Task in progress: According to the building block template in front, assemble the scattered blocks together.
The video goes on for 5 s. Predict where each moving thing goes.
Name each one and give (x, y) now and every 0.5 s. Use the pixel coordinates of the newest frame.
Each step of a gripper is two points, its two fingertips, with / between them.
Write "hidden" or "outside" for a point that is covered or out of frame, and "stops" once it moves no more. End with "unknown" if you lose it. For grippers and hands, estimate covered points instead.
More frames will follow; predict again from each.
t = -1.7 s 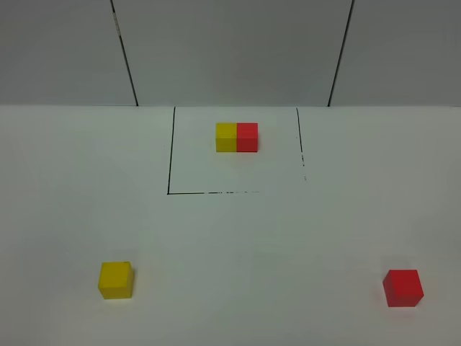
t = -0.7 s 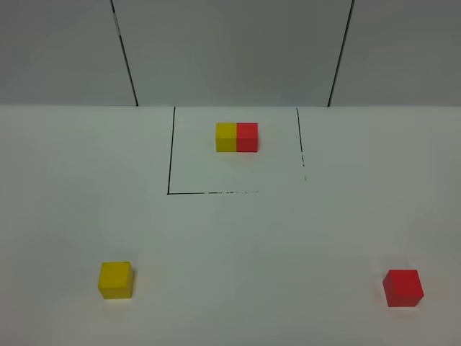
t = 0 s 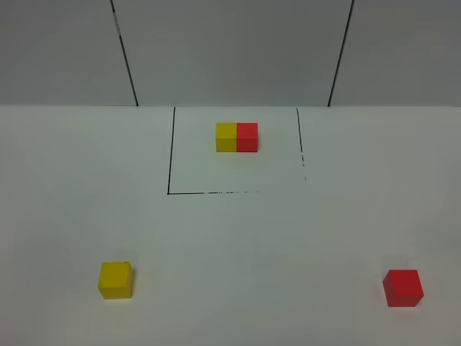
left gripper: outside outside (38, 273)/(0, 292) (67, 267)/(3, 274) (80, 281)/(12, 281) (120, 282)/(55, 280) (140, 283)/(78, 284) (145, 285)/(86, 286) (146, 290)/(89, 291) (143, 294)/(95, 295) (139, 296)/(104, 298)

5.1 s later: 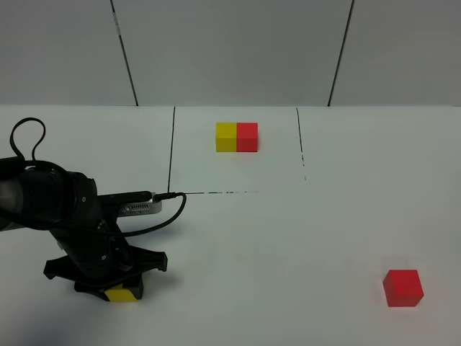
yellow cube: (121, 283) (97, 271) (115, 226) (183, 225) (250, 224) (268, 234) (272, 242) stops
left gripper: (139, 297)/(107, 299) (112, 287)/(78, 280) (127, 248)/(108, 227) (186, 249)/(177, 223) (245, 249)/(246, 219) (259, 263)/(264, 229) (265, 270)/(269, 236) (266, 272)/(269, 237) (265, 273)/(269, 237) (262, 271)/(267, 224) (259, 246)/(253, 202)

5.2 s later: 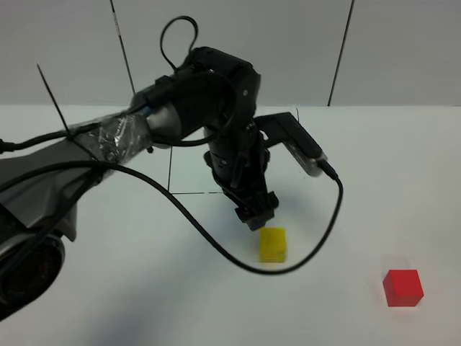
left gripper: (258, 226)/(241, 189) (121, 213)/(73, 195) outside outside outside outside outside outside outside outside outside

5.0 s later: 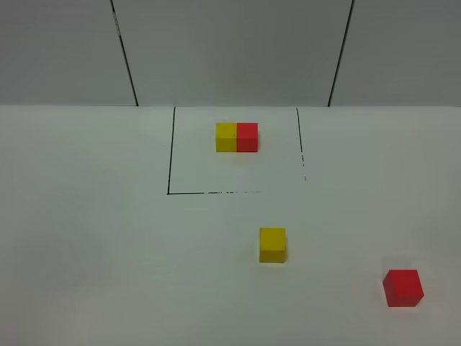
red cube: (403, 288) (403, 288) (403, 288) (403, 288) (403, 288) (403, 288) (403, 288) (408, 289) (397, 275) (365, 225) (342, 224)
right gripper: outside outside (420, 313)/(460, 316) (393, 293)/(457, 292) (376, 293)/(448, 290) (372, 300)/(442, 298) (372, 302)/(441, 301) (387, 303)/(431, 302) (382, 291)/(419, 281) (364, 253)/(373, 223) (343, 256)/(345, 220)

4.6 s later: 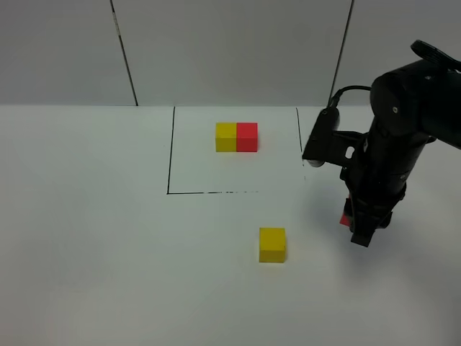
red cube: (357, 213) (338, 226) (319, 240) (311, 246) (307, 247) (305, 245) (301, 244) stops
right gripper: (359, 244)/(362, 210) (339, 259)/(341, 223) (319, 273)/(319, 236) (311, 278)/(311, 240) (308, 279)/(308, 241) (308, 277)/(307, 239) (305, 275)/(303, 238) (306, 276)/(302, 238) (305, 277)/(301, 239) (305, 278)/(302, 237) (297, 281)/(299, 230)

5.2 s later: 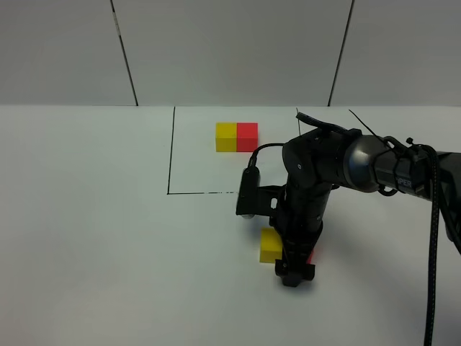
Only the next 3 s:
right gripper: (291, 284)/(297, 229) (280, 239)/(309, 202) (378, 219)/(426, 217) outside outside outside outside

